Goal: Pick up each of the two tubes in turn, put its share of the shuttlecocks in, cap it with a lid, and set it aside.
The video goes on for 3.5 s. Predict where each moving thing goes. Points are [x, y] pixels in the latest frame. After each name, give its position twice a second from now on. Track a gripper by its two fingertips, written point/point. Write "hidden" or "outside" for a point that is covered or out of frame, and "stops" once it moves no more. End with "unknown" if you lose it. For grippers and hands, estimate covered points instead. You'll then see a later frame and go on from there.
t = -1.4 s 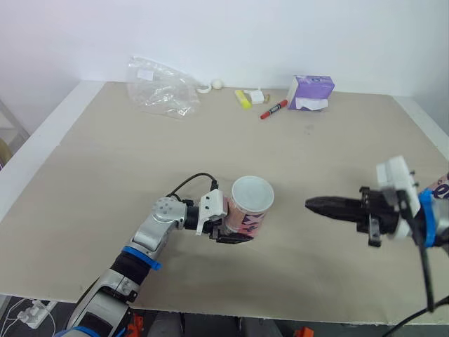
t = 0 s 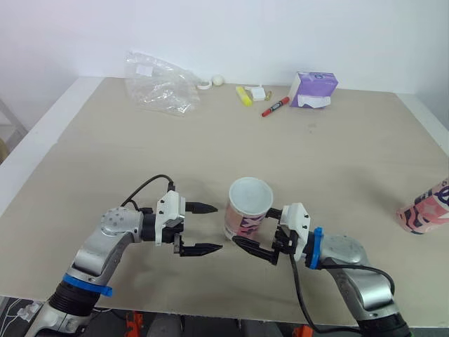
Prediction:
pink shuttlecock tube with white lid: [248, 209] [245, 210] [243, 209] [287, 199] [384, 191] stops
left gripper: [218, 210]/[223, 246] [216, 212]/[222, 248] [215, 213]/[220, 249] [220, 209]/[225, 245] [225, 208]/[231, 245] [226, 205]/[234, 241] stops
right gripper: [232, 238]/[247, 207] [220, 236]/[235, 206] [220, 231]/[230, 210] [257, 214]/[272, 195] [347, 194]/[378, 190] [350, 190]/[381, 187] [350, 204]/[383, 204] [349, 215]/[384, 218]

